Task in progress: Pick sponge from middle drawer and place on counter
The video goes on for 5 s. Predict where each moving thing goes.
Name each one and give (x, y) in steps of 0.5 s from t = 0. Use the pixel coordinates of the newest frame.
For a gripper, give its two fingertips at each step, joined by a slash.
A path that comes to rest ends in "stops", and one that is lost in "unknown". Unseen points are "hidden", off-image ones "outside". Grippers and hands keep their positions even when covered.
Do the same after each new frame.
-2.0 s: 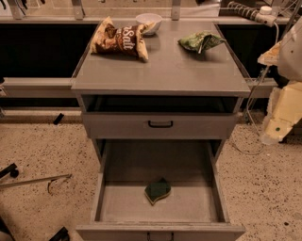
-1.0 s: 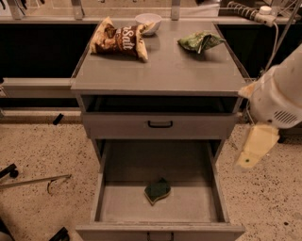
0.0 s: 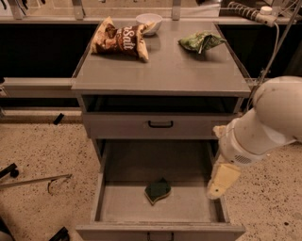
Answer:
robot gripper with yellow fingers: (211, 197)/(214, 129) (188, 203)/(191, 141) (177, 207)/(181, 149) (172, 209)/(176, 153) (167, 209)/(169, 156) (160, 209)/(162, 161) (157, 212)/(157, 167) (155, 212)/(156, 168) (155, 211)/(155, 170) (154, 211)/(155, 171) (154, 211)/(155, 173)

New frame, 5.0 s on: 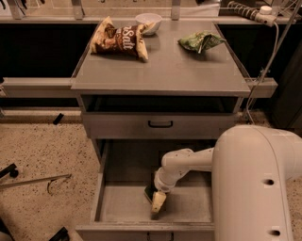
green and yellow sponge: (158, 191) (157, 191) (157, 191) (157, 194) (158, 193) (161, 191) (163, 188) (169, 162) (179, 136) (188, 109) (192, 87)
robot gripper with yellow fingers: (154, 211)/(155, 173) (153, 208)/(154, 176) (151, 201)/(152, 180) (151, 203)/(151, 185) (152, 204)/(153, 182) (155, 205)/(156, 179) (157, 202)/(159, 176) (161, 178)/(163, 149) (168, 153)/(172, 120) (174, 128)/(181, 91) (179, 106)/(185, 68)

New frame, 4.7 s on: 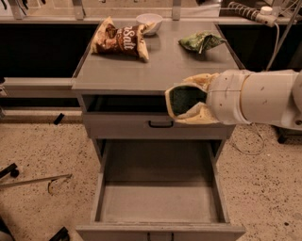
green and yellow sponge: (191, 100) (193, 80) (195, 60) (190, 45) (169, 42) (149, 38) (145, 43) (149, 52) (151, 62) (149, 67) (149, 66)
robot gripper with yellow fingers: (176, 120)/(184, 81) (181, 99)/(186, 62) (185, 77)/(188, 44) (182, 61)/(183, 30) (163, 56)/(162, 28) (144, 52)/(141, 26) (140, 55)/(137, 32) (144, 63)/(140, 41) (146, 72)/(143, 49) (144, 77)/(142, 56) (144, 76)/(142, 54)

